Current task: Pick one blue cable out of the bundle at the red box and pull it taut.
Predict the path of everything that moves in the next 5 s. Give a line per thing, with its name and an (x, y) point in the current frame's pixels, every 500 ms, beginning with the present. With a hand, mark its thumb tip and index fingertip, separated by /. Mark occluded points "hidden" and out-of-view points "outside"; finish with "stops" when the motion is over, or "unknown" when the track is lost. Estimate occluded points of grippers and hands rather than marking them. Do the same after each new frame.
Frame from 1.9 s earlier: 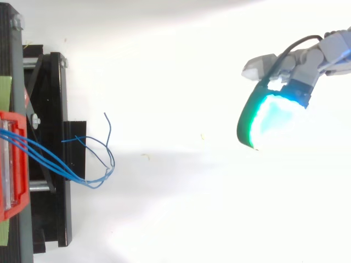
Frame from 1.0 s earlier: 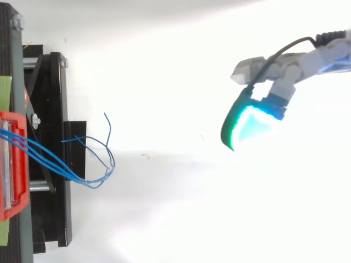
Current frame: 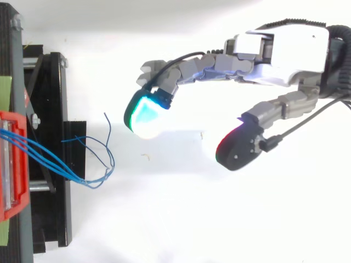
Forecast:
robot hand: (216, 155)/(142, 133) (137, 157)/(98, 147) (90, 180)/(50, 173) (82, 195)/(38, 190) (94, 195)/(50, 187) (105, 195)/(63, 185) (117, 195)/(75, 183) (109, 192)/(83, 184) (109, 197)/(79, 184) (104, 189)/(74, 176) (102, 198)/(71, 183)

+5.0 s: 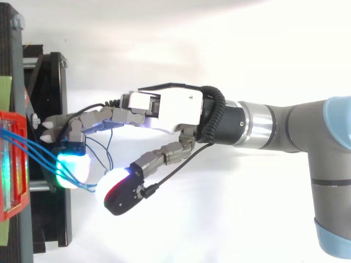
blue cable: (73, 177) (74, 177) (74, 177) (75, 178) (76, 179) (78, 185) stops
robot hand: (102, 198)/(71, 183) (99, 198)/(71, 186) (97, 199)/(70, 189) (94, 199)/(70, 193) (90, 197)/(70, 197) (90, 202)/(71, 201) (92, 208)/(67, 198) (87, 204)/(65, 196) (89, 202)/(70, 195) (88, 200)/(71, 196) (88, 203)/(71, 200)

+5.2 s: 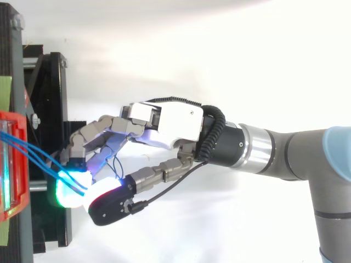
blue cable: (79, 184) (84, 175) (94, 164) (102, 161) (104, 158) (106, 159) (105, 161) stops
robot hand: (88, 205)/(71, 202) (85, 190)/(70, 189) (92, 177)/(82, 177) (98, 174)/(91, 173) (104, 173)/(97, 172) (112, 178)/(105, 175) (116, 188)/(105, 178) (117, 192)/(107, 180) (113, 190)/(105, 181) (113, 192)/(105, 181) (118, 198)/(108, 184)

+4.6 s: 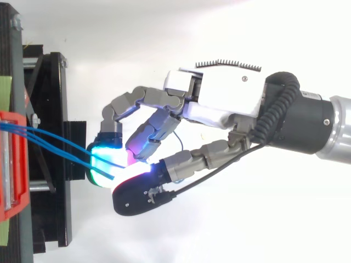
blue cable: (108, 162) (108, 163) (108, 163) (108, 164) (109, 163) (110, 162) (113, 156) (120, 140) (129, 118) (131, 114) (130, 119)
robot hand: (114, 192)/(105, 181) (119, 200)/(108, 184) (121, 203)/(110, 186) (115, 191)/(110, 186) (109, 182)/(110, 186) (107, 181)/(111, 185) (113, 177)/(119, 180) (134, 164)/(142, 166) (151, 143)/(158, 142) (157, 146)/(157, 132) (151, 125)/(156, 131)

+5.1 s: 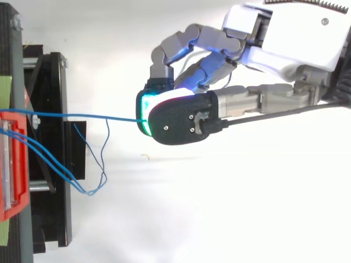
robot hand: (149, 119)/(156, 131) (148, 119)/(156, 131) (150, 127)/(156, 131) (149, 128)/(156, 132) (151, 134)/(155, 130) (151, 133)/(155, 130) (151, 132)/(155, 130) (154, 141)/(155, 131) (156, 150)/(154, 131) (154, 145)/(154, 131) (152, 142)/(154, 131)

